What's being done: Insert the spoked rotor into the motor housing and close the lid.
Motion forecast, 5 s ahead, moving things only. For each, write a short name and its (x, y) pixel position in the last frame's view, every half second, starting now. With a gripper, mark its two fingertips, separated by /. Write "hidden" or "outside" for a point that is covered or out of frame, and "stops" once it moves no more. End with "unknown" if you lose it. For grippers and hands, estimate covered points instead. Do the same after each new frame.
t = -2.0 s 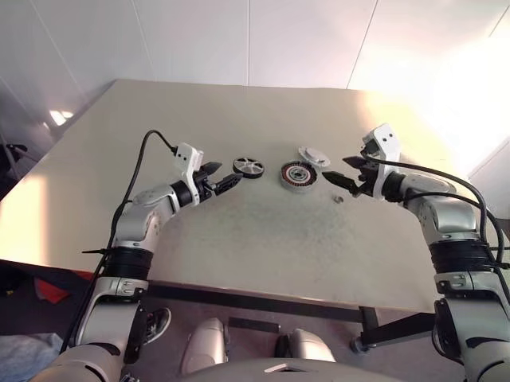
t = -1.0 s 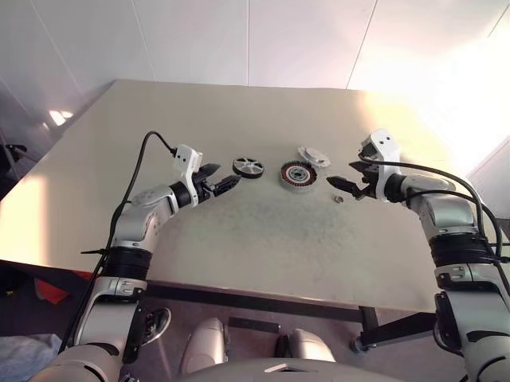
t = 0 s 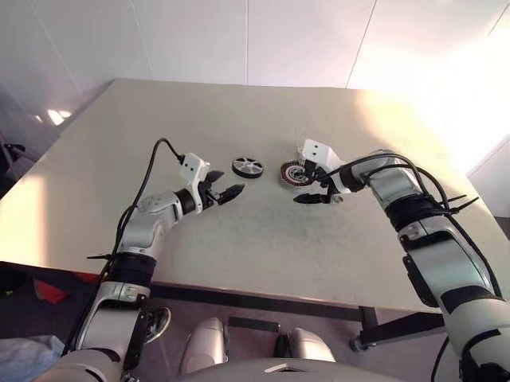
motor housing with copper coils: (298, 176) (298, 176) (297, 177) (305, 192) (294, 209) (292, 219) stops
round silver lid: (314, 157) (314, 157) (311, 158) (308, 166) (296, 181) (296, 188) stops
small metal bearing: (338, 199) (338, 199) (338, 199) hidden hidden hidden (341, 203) (342, 203) (333, 197) (324, 191) (298, 210)
right gripper: (293, 200)/(303, 176) (290, 199)/(296, 176) (292, 190)/(296, 177) (303, 208)/(304, 190) (292, 224)/(292, 208) (287, 220)/(293, 198) (338, 198)/(354, 184) (335, 208)/(351, 195) (328, 200)/(338, 191) (321, 193)/(325, 188) (297, 212)/(300, 206)

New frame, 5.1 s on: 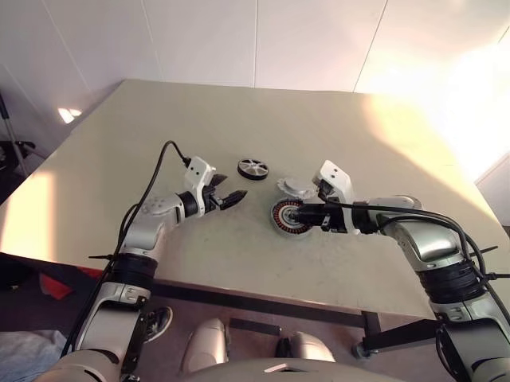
spoked rotor: (253, 169) (253, 169) (253, 169) (253, 169) (253, 169) (253, 169) (255, 169) (257, 169) (255, 161) (264, 162) (307, 208)
left gripper: (247, 191)/(228, 177) (247, 190)/(227, 176) (246, 191)/(227, 176) (247, 190)/(228, 176) (245, 187)/(225, 174) (243, 183)/(223, 173) (254, 169)/(240, 173) (257, 163)/(248, 168) (249, 155)/(245, 161) (254, 156)/(252, 163) (298, 197)/(294, 203)
right gripper: (292, 217)/(295, 211) (288, 220)/(293, 211) (283, 221)/(292, 206) (286, 210)/(291, 202) (285, 200)/(290, 195) (285, 191)/(289, 187) (289, 183)/(293, 180) (291, 177)/(296, 175) (302, 174)/(307, 171) (319, 169)/(325, 167) (341, 158)/(346, 156)

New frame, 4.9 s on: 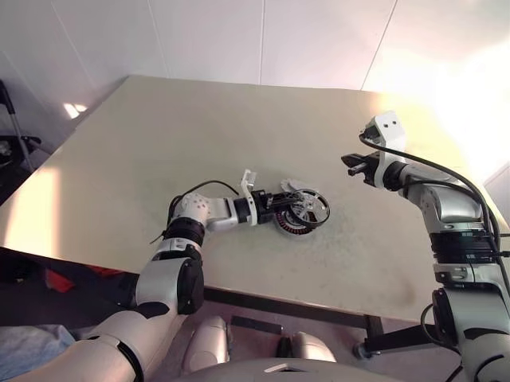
spoked rotor: (308, 208) (301, 211) (294, 213) (293, 215) stops
left gripper: (300, 197)/(296, 202) (294, 199)/(290, 205) (285, 191)/(282, 199) (258, 167)/(252, 174) (248, 175)/(244, 181) (253, 183)/(248, 188) (252, 183)/(247, 188) (254, 185)/(249, 189) (254, 185)/(249, 190) (254, 187)/(249, 191) (253, 189)/(248, 194)
right gripper: (341, 158)/(346, 156) (342, 158)/(347, 155) (339, 159)/(344, 156) (305, 192)/(309, 189) (292, 208)/(296, 204) (294, 196)/(298, 192) (291, 202)/(295, 199) (292, 197)/(295, 193) (319, 170)/(324, 168) (342, 191)/(347, 188) (327, 197)/(332, 191)

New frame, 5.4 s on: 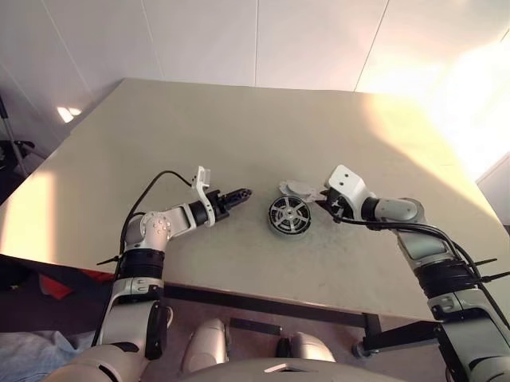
round silver lid: (299, 191) (288, 187) (286, 188) (286, 189) (286, 189) (287, 189) (291, 189) stops
right gripper: (315, 201)/(320, 193) (308, 196)/(312, 187) (309, 185)/(315, 177) (292, 184)/(297, 175) (270, 186)/(274, 176) (265, 189)/(267, 179) (279, 192)/(278, 183) (297, 192)/(294, 184) (290, 185)/(288, 175) (285, 184)/(285, 173) (283, 185)/(284, 175)

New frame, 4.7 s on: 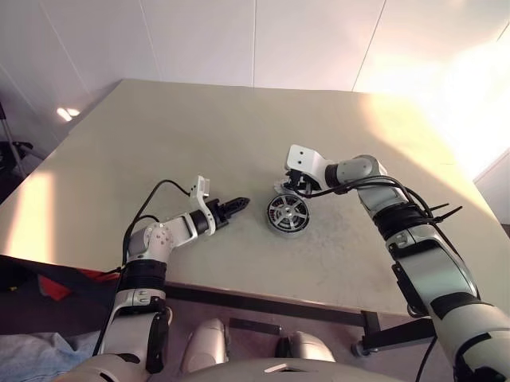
left gripper: (250, 200)/(245, 205) (249, 199)/(245, 204) (249, 199)/(245, 204) (249, 199)/(245, 204) (249, 200)/(245, 205) (249, 200)/(245, 205) (250, 201)/(246, 206) (248, 193)/(244, 198) (254, 188)/(249, 194) (254, 194)/(249, 199) (253, 198)/(248, 203)
right gripper: (284, 185)/(286, 175) (281, 185)/(283, 175) (277, 190)/(279, 180) (286, 186)/(288, 175) (295, 180)/(299, 170) (298, 196)/(302, 187) (296, 204)/(300, 194) (304, 190)/(309, 181) (322, 193)/(328, 185) (329, 199)/(335, 191) (329, 196)/(335, 189)

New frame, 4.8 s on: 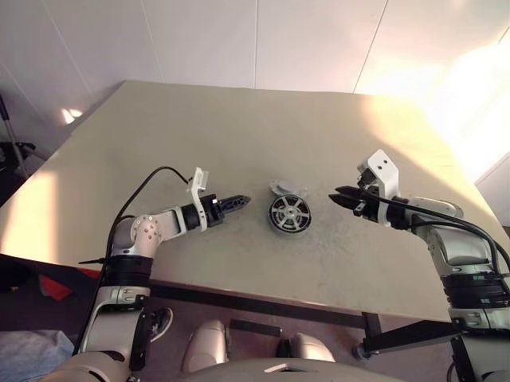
left gripper: (251, 198)/(246, 203) (257, 198)/(252, 204) (257, 200)/(252, 205) (257, 200)/(252, 205) (258, 200)/(253, 205) stops
right gripper: (328, 196)/(335, 189) (330, 197)/(336, 190) (328, 192)/(335, 185) (328, 194)/(334, 187) (328, 195)/(334, 188) (326, 193)/(333, 187) (326, 192)/(332, 186) (324, 191)/(331, 185) (321, 191)/(328, 185) (305, 185)/(311, 178) (290, 183)/(299, 173)

